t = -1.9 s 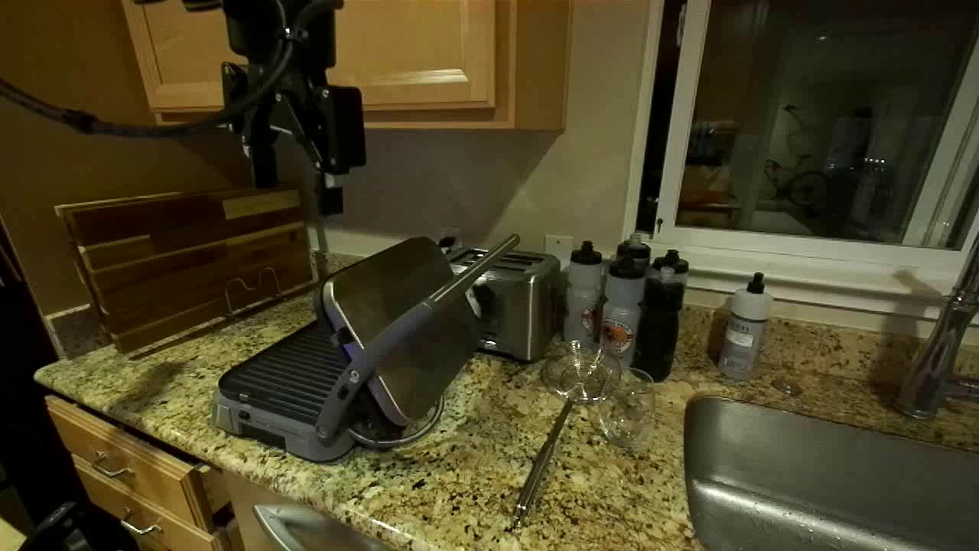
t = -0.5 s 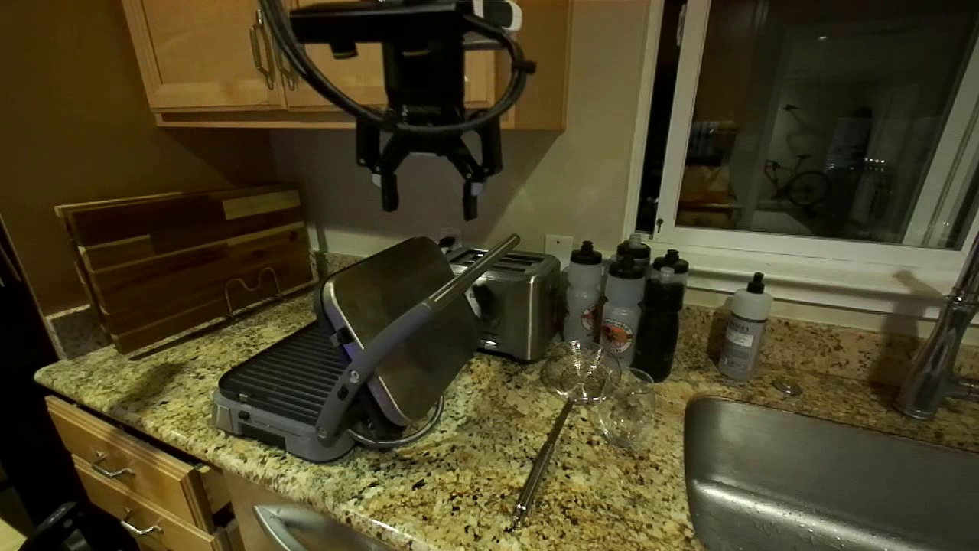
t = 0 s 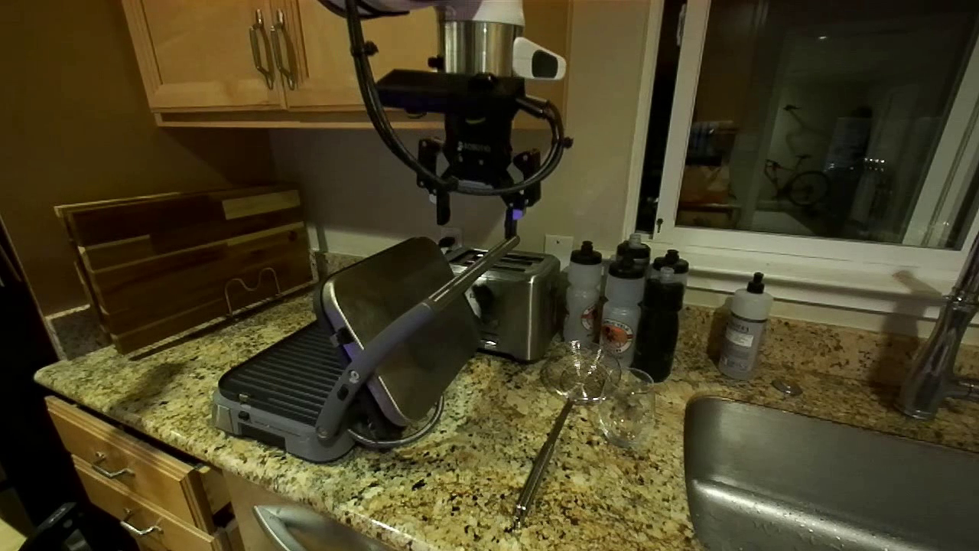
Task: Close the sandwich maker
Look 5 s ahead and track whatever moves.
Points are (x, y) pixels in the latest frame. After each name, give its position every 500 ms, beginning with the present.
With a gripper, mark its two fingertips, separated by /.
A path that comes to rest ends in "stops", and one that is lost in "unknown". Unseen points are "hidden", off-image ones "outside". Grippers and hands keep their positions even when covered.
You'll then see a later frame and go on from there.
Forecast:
gripper: (509, 237)/(447, 225) (511, 237)/(451, 223) (508, 238)/(449, 226) (506, 259)/(449, 249) (507, 282)/(450, 272) (506, 302)/(468, 294) (487, 295)/(478, 293) (485, 296)/(480, 295) (485, 296)/(480, 295) (483, 294)/(478, 292) (452, 266)/(447, 265)

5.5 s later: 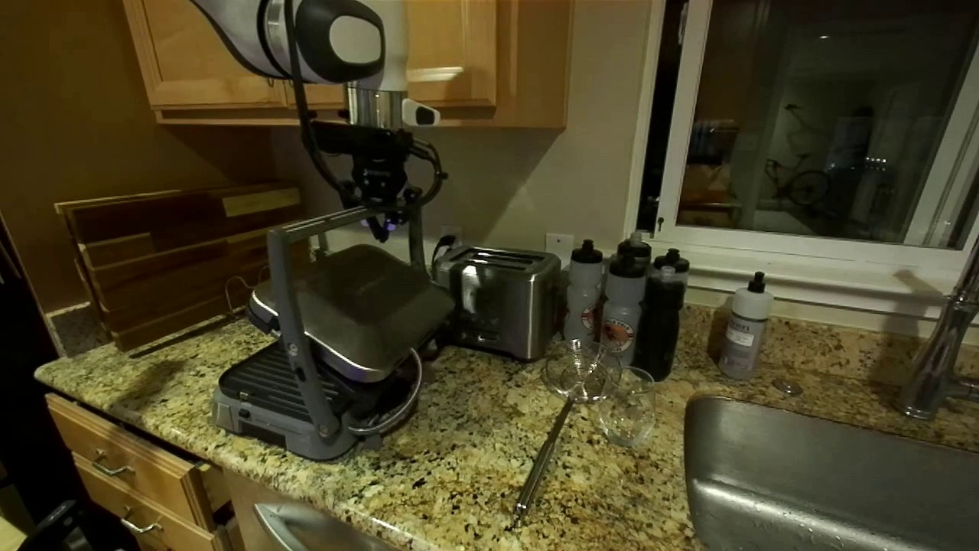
grey sandwich maker: (337, 349) (324, 357) (318, 364) stops
gripper: (387, 245)/(382, 244) (326, 259)/(321, 258) (310, 276)/(306, 275) (308, 290)/(304, 289) (313, 288)/(310, 287) (321, 294)/(317, 292) (328, 298)/(325, 296) (335, 298)/(326, 292) (351, 292)/(324, 277) (382, 269)/(339, 255) (409, 242)/(361, 237)

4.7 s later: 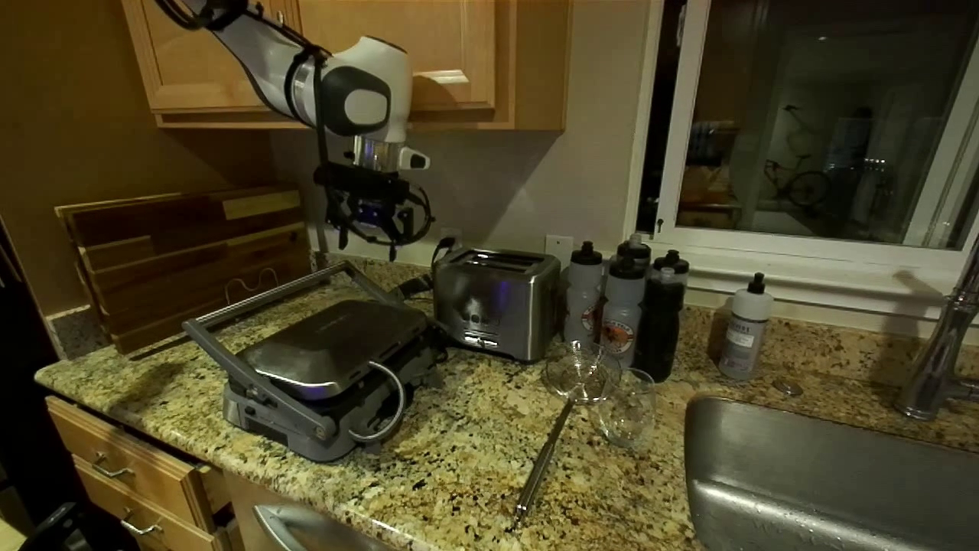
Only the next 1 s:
gripper: (392, 260)/(347, 249) (415, 236)/(365, 233) (417, 227)/(365, 224)

